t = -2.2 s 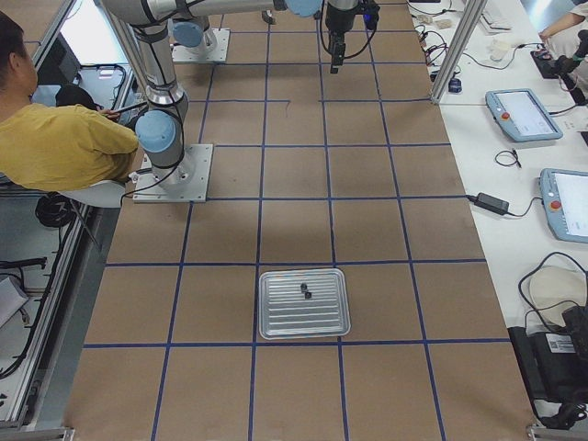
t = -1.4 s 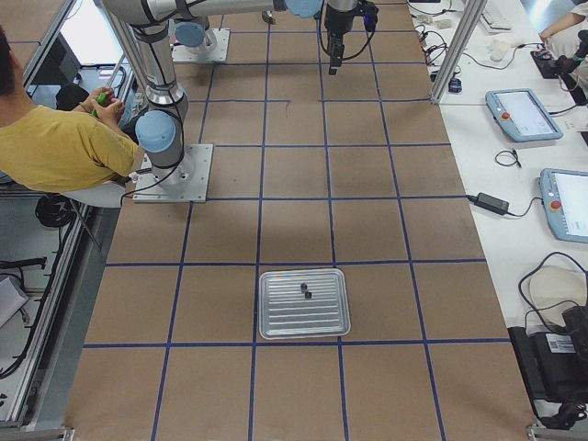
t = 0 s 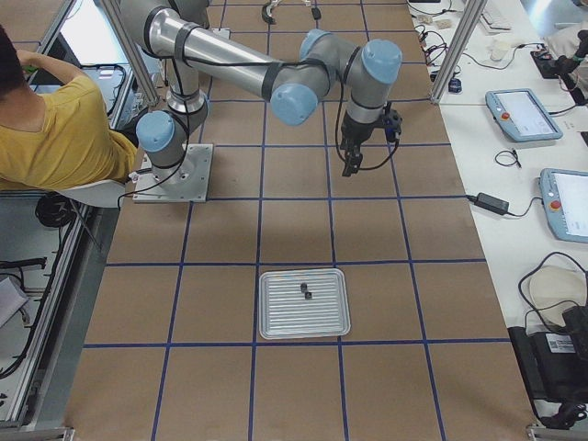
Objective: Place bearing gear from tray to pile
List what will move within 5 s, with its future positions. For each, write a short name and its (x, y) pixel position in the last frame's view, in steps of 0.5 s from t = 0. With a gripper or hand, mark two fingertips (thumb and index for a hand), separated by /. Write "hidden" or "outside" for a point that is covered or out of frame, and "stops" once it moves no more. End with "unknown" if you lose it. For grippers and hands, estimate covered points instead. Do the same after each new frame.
small black bearing gear: (308, 295) (308, 295) hidden hidden hidden hidden hidden (310, 290) (323, 264) (336, 239) (335, 195)
green-handled reacher tool: hidden (20, 47) (23, 53) (27, 60) (32, 63) (39, 64) (40, 65) (39, 66) (34, 67) (29, 68) (29, 63)
hand on the right: (17, 61)/(22, 69) (18, 49)/(25, 45) (25, 53)/(32, 53) (32, 59)/(39, 63) (34, 62)/(43, 68) (35, 63)/(44, 70) (36, 65)/(45, 70) (36, 66)/(44, 71) (33, 67)/(41, 72) (30, 68)/(39, 73) (31, 61)/(39, 67)
robot's right gripper: (344, 149)/(346, 174) (326, 234)/(327, 264) (322, 278)/(316, 306) (320, 281)/(308, 306) (317, 282)/(306, 306) (314, 285)/(305, 305) (312, 288)/(306, 302) (311, 290)/(308, 299) (313, 290)/(310, 297) (328, 258)/(326, 265) (354, 160)/(354, 165)

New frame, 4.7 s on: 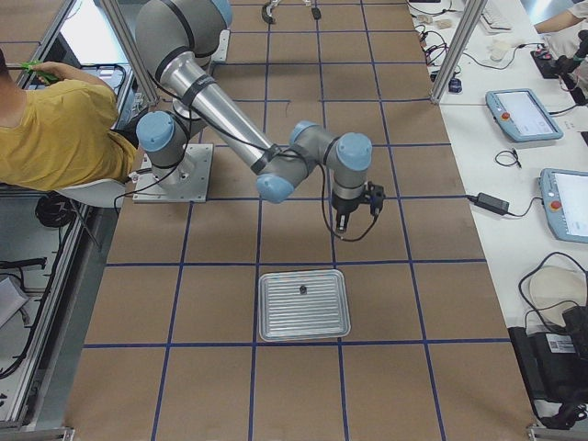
small black bearing gear: (341, 231) (332, 177) (323, 124) (317, 85) hidden hidden hidden hidden (317, 88) (322, 77) (328, 63)
green-handled reacher tool: (28, 68) (30, 60) (32, 53) (33, 47) hidden hidden hidden hidden hidden hidden hidden
hand on the right: (29, 68)/(38, 74) (31, 58)/(39, 64) (33, 48)/(41, 55) (34, 40)/(42, 49) outside outside outside outside outside outside outside
robot's left gripper: outside outside outside outside outside (318, 20)/(316, 31) (320, 57)/(317, 69) (321, 71)/(317, 83) (321, 77)/(317, 88) (320, 81)/(318, 88) (323, 81)/(321, 84)
robot's right gripper: (340, 228)/(339, 234) (351, 132)/(351, 137) (326, 87)/(326, 91) (317, 80)/(316, 84) (331, 75)/(330, 91) (354, 126)/(355, 145) (344, 200)/(346, 225) (316, 265)/(319, 293) (305, 279)/(308, 303) (302, 277)/(305, 300) (303, 280)/(305, 297)

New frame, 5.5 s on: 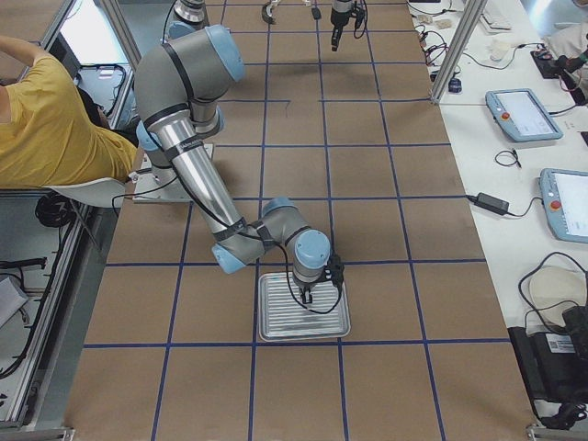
small black bearing gear: hidden hidden hidden (343, 137) (321, 91) (318, 91) stops
hand on the right: outside outside outside (2, 39)/(10, 34) (10, 37)/(18, 33) (42, 30)/(55, 30) (74, 22)/(92, 27) (94, 40)/(112, 44) (105, 74)/(121, 76) (114, 111)/(129, 110) (114, 114)/(127, 114)
robot's left gripper: (335, 48)/(334, 51) (332, 8)/(331, 10) outside/(318, 1) outside/(306, 0) (301, 3)/(301, 5) (299, 5)/(299, 7) outside/(299, 7) (322, 2)/(321, 12) (325, 39)/(325, 51) (319, 63)/(317, 77) (317, 77)/(314, 90)
robot's right gripper: (303, 285)/(304, 293) (308, 280)/(308, 287) (338, 214)/(339, 221) (344, 122)/(344, 127) (320, 86)/(319, 91) (313, 84)/(312, 91) (331, 77)/(331, 94) (334, 57)/(334, 77) (319, 54)/(321, 72) (330, 60)/(333, 78) (331, 63)/(334, 81)

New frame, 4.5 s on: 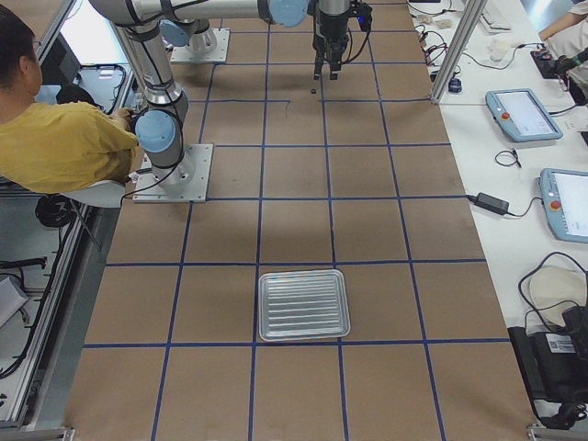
robot's left gripper: (319, 64)/(317, 77) (317, 77)/(314, 90) (316, 81)/(313, 93) (315, 86)/(314, 91) (321, 78)/(320, 82) (337, 42)/(336, 46) (332, 7)/(331, 11) outside/(308, 0) (299, 5)/(298, 7) (300, 10)/(300, 13) (300, 10)/(299, 13)

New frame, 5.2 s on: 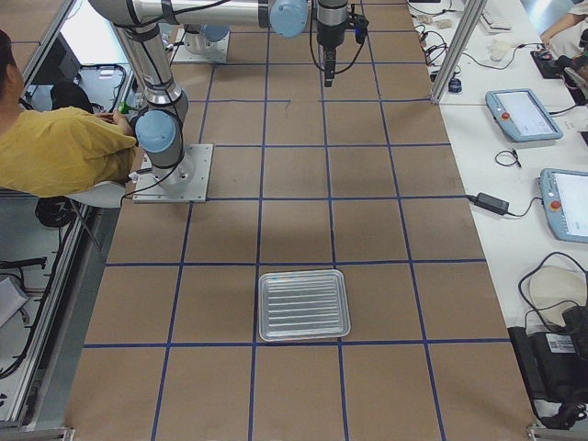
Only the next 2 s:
robot's left gripper: (299, 10)/(299, 13) (298, 9)/(297, 13) outside/(302, 5) outside outside

